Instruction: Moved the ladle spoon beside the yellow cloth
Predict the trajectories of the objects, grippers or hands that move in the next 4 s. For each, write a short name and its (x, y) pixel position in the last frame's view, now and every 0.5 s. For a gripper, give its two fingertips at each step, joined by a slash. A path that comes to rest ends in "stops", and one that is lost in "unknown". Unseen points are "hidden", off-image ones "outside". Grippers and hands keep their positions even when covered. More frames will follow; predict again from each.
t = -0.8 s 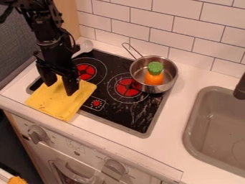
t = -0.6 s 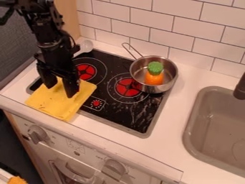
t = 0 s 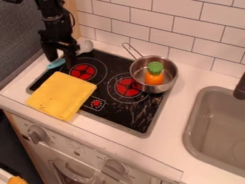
grey ladle with light blue handle: (72, 54) (71, 54) (70, 52) (69, 51) (74, 63) (90, 97) (102, 107) (106, 108) (107, 109)
black robot gripper: (53, 60)/(70, 68) (51, 61)/(68, 68) (52, 60)/(65, 66) (52, 59)/(62, 64) (58, 74)/(66, 78) (72, 111)/(82, 115) (85, 121)/(97, 126) (89, 121)/(103, 127) (87, 106)/(111, 118)

